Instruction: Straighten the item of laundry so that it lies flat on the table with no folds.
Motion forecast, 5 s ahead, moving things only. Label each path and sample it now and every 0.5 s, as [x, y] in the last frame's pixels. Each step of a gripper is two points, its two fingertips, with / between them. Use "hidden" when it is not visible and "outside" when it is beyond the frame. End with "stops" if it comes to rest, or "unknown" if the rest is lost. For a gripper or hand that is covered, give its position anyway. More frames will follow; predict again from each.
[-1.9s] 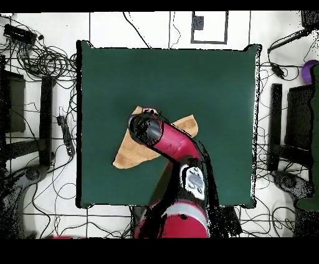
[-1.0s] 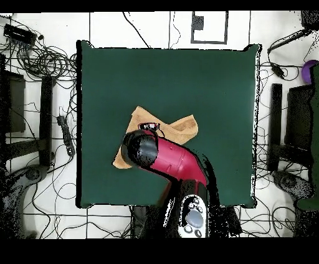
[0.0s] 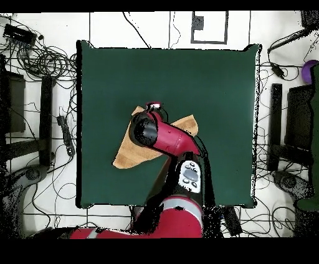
gripper: [162, 105]/[163, 115] [143, 114]/[144, 124] [153, 104]/[154, 114] [168, 98]/[168, 108] [145, 96]/[146, 105] [138, 96]/[140, 106] [138, 95]/[140, 105] [138, 95]/[139, 105] [133, 98]/[135, 107] [131, 94]/[133, 104] [137, 97]/[138, 107]

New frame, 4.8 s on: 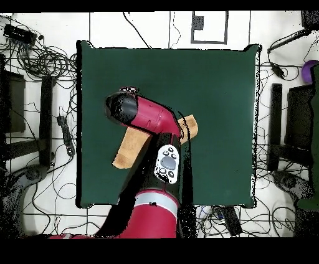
gripper: [135, 95]/[137, 105] [138, 100]/[138, 111] [137, 102]/[138, 112] [140, 102]/[141, 111] [140, 100]/[141, 109] [142, 105]/[142, 105] [142, 108]/[142, 108] [141, 111]/[141, 111] [140, 111]/[140, 111] [137, 113]/[137, 113] [131, 116]/[131, 116]

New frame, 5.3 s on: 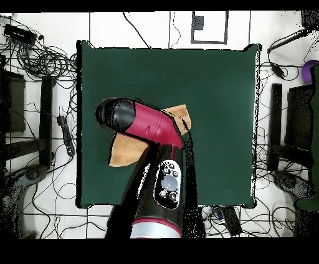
tan towel: [145, 131] [143, 125] [142, 117] [142, 111] [143, 107] [142, 103] [140, 98] [138, 92] [137, 89] [137, 86] [136, 83]
gripper: [127, 113]/[127, 113] [131, 102]/[131, 102] [135, 89]/[135, 89] [136, 78]/[136, 78] [136, 75]/[136, 75] [135, 71]/[135, 71] [130, 63]/[130, 63] [131, 54]/[131, 54] [130, 55]/[130, 55] [128, 52]/[128, 52] [130, 38]/[132, 49]

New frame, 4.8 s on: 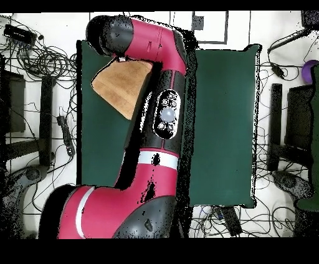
gripper: [128, 47]/[128, 48] [131, 35]/[133, 48] [131, 32]/[133, 45] [148, 42]/[148, 55] [165, 49]/[164, 61] [164, 60]/[164, 72] [161, 75]/[161, 86] [159, 84]/[158, 95] [159, 87]/[158, 97] [159, 81]/[158, 91] [151, 90]/[151, 99]

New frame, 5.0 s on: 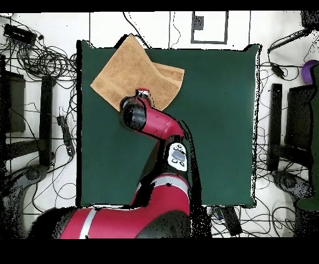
gripper: [150, 91]/[149, 100] [143, 100]/[143, 110] [149, 101]/[148, 111] [149, 109]/[148, 119] [145, 120]/[143, 129] [146, 118]/[144, 127] [146, 122]/[146, 122] stops

